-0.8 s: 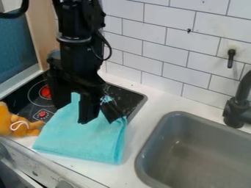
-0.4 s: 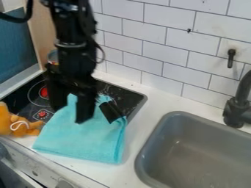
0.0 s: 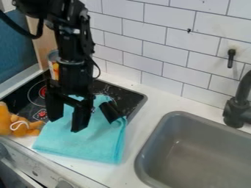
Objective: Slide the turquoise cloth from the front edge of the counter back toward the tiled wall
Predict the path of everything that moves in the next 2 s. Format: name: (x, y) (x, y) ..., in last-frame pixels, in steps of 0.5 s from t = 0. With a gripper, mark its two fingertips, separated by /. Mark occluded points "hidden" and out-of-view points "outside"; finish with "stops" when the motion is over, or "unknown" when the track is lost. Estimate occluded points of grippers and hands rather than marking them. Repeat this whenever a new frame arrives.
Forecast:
turquoise cloth: (86, 129) (86, 129) (89, 127) (107, 111) (108, 109)
black robot gripper: (55, 120)/(76, 131) (64, 126)/(85, 136) (73, 126)/(93, 135) (94, 108)/(114, 116) (91, 106)/(111, 113)

